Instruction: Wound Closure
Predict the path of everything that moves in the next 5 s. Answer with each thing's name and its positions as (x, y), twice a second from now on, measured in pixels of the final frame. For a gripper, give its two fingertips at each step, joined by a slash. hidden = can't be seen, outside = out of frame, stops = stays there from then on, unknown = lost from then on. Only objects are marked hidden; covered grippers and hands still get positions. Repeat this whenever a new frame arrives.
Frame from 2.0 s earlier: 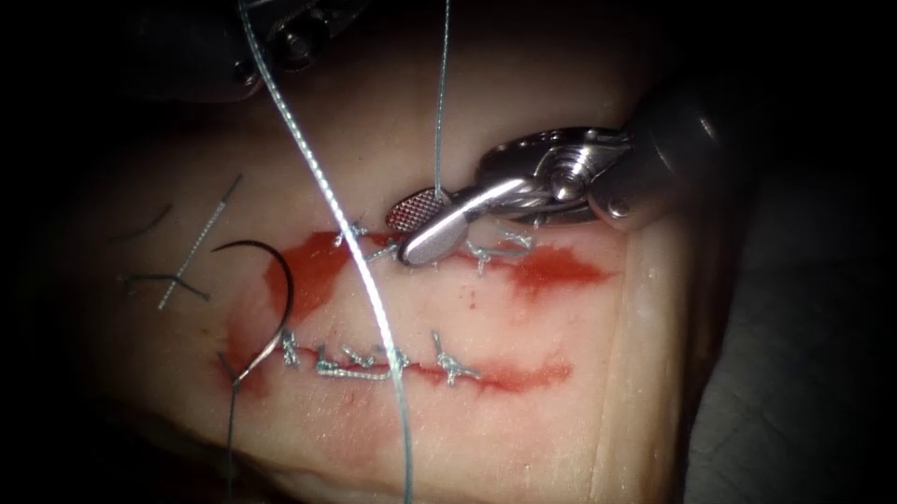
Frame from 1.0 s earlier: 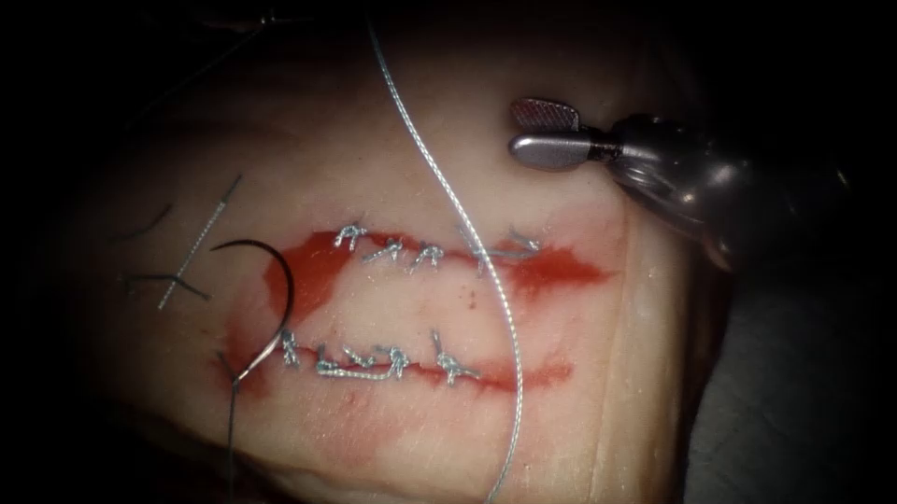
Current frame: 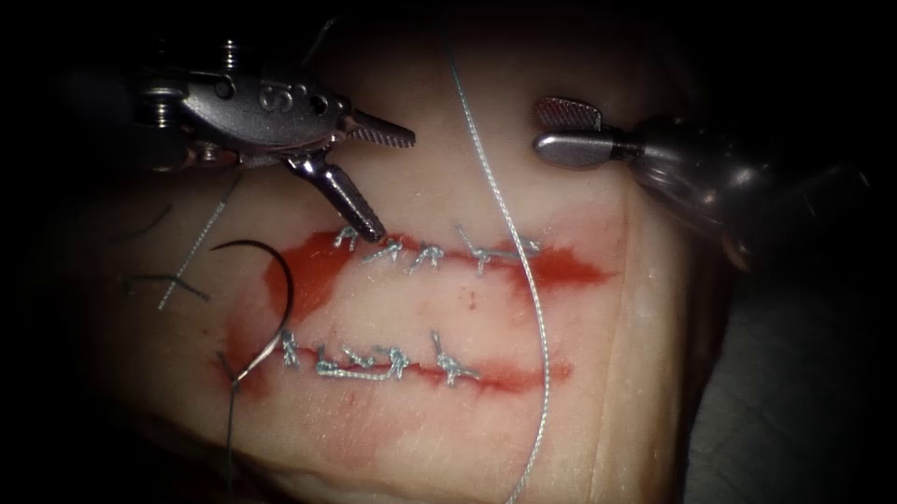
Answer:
long suture thread: (503, 210) (503, 210) (490, 211) (464, 214) (473, 214) (491, 214) (492, 214) (493, 214) (489, 214) (482, 214) (481, 214)
small knotted suture piece: (523, 244) (523, 244) (523, 244) (523, 244) (523, 244) (523, 244) (522, 240) (516, 221) (509, 209) stops
left gripper: (413, 140)/(381, 238) (575, 35)/(579, 63) (572, 117)/(575, 129) (491, 163)/(487, 197) (516, 174)/(490, 284) (553, 198)/(535, 273) (547, 227)/(543, 244) (536, 198)/(533, 214) (533, 183)/(530, 199) stops
right gripper: (537, 108)/(534, 144) (626, 56)/(622, 87) (663, 40)/(659, 66) (644, 45)/(639, 70) (640, 45)/(634, 68) (634, 45)/(625, 68) (621, 90)/(617, 113) (587, 176)/(589, 209) (539, 212)/(543, 252) (494, 215)/(499, 254) (462, 206)/(463, 245)

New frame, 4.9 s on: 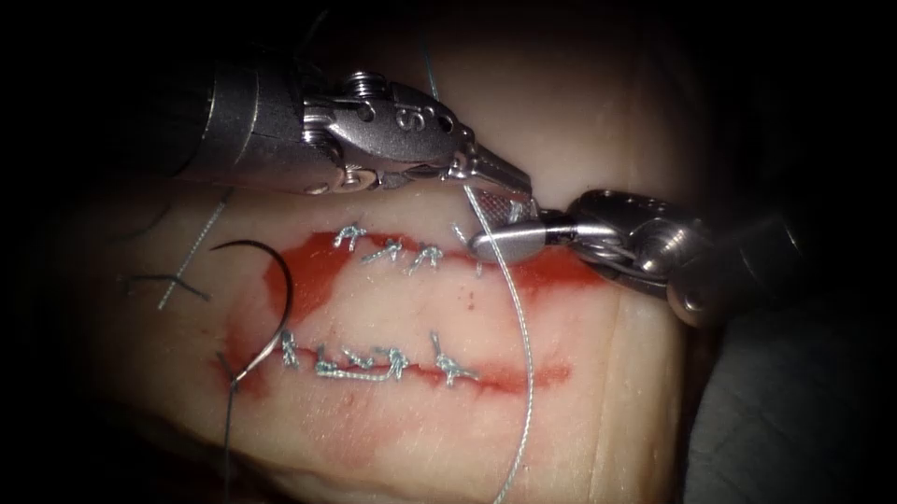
long suture thread: (481, 214) (484, 214) (486, 214) (489, 214) (493, 214) (491, 214) (492, 214) (496, 214) (500, 214) (512, 210) (512, 210)
small knotted suture piece: (514, 207) (513, 207) (509, 206) (507, 204) (506, 203) (501, 202) (498, 193) (496, 172) (494, 151) (475, 49) (137, 207)
left gripper: (531, 179)/(530, 196) (531, 181)/(528, 199) (530, 181)/(526, 199) (531, 182)/(528, 199) (530, 181)/(527, 198) (526, 178)/(524, 195) (525, 168)/(523, 184) (524, 145)/(523, 162) (523, 123)/(523, 140) (488, 4)/(488, 15) (143, 172)/(142, 183)
right gripper: (469, 204)/(471, 244) (432, 210)/(429, 251) (426, 199)/(422, 239) (421, 196)/(415, 230) (412, 207)/(410, 224) (411, 207)/(413, 249) (418, 208)/(418, 250) (439, 202)/(440, 244) (460, 197)/(462, 239) (559, 153)/(568, 192) (559, 146)/(565, 182)

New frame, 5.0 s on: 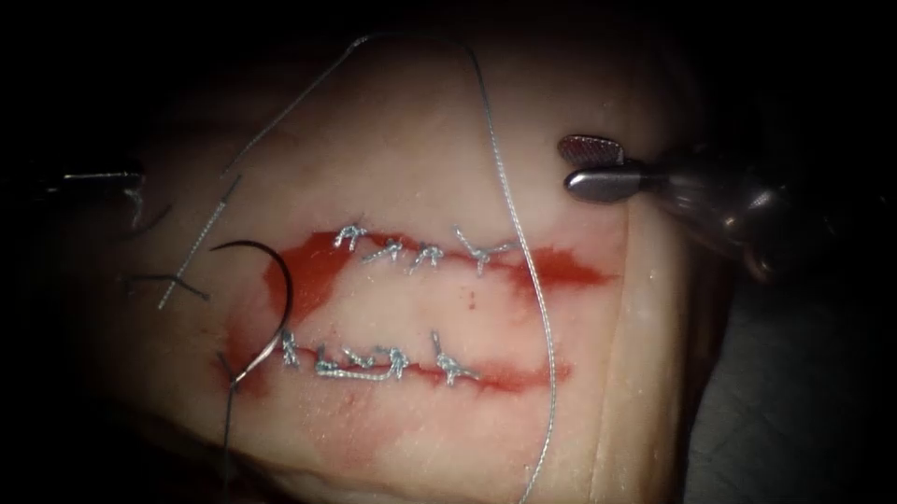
curved suture needle: (269, 304) (269, 304) (269, 304) (269, 304) (269, 304) (269, 304) (268, 304) (266, 304) (266, 304) (266, 309) (286, 269)
long suture thread: (512, 210) (512, 210) (512, 210) (512, 210) (512, 210) (512, 211) (515, 214) (519, 217) (519, 217) (519, 217) (520, 174)
small knotted suture piece: (137, 207) (153, 293) (161, 288) (164, 286) (164, 286) (164, 286) (164, 286) (164, 286) (164, 286) (164, 286) hidden
left gripper: (143, 172)/(142, 183) (165, 267)/(163, 279) (135, 246)/(150, 313) (135, 194)/(148, 276) (234, 170)/(226, 279) (263, 173)/(258, 279) (263, 167)/(258, 279) (262, 162)/(258, 279) (255, 183)/(228, 260) (279, 237)/(264, 276) (292, 228)/(286, 257)
right gripper: (559, 146)/(565, 182) (551, 127)/(552, 167) (550, 127)/(551, 168) (553, 125)/(555, 165) (564, 135)/(565, 167) (524, 242)/(524, 253) (546, 288)/(545, 298) (568, 335)/(566, 343) (562, 340)/(561, 349) (582, 330)/(580, 342) (639, 209)/(641, 229)

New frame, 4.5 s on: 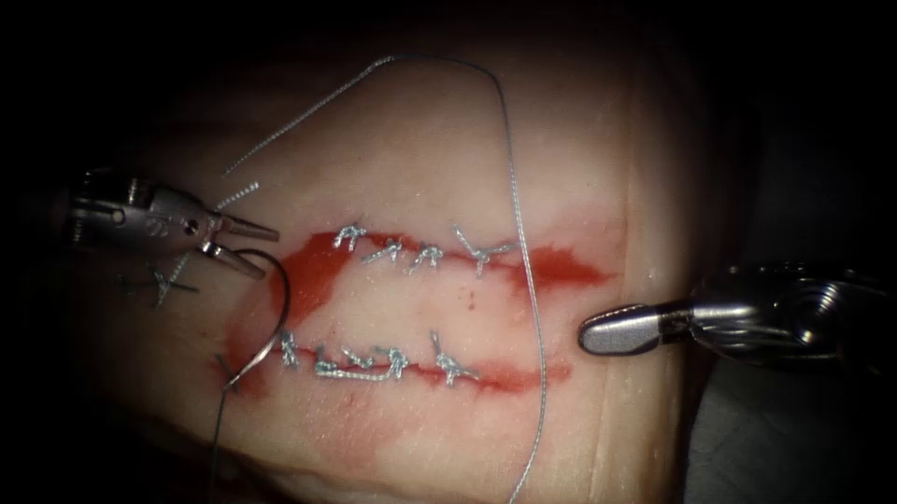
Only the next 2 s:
curved suture needle: (266, 309) (286, 269) (305, 229) (315, 203) (311, 201)
long suture thread: (519, 217) (520, 174) (521, 132) (521, 104) (519, 99)
left gripper: (279, 237)/(264, 276) (292, 228)/(286, 257) (305, 219)/(308, 238) (311, 213)/(319, 226) (306, 212)/(315, 224)
right gripper: (582, 330)/(580, 342) (639, 209)/(641, 229) (696, 87)/(701, 115) (730, 14)/(737, 48) outside

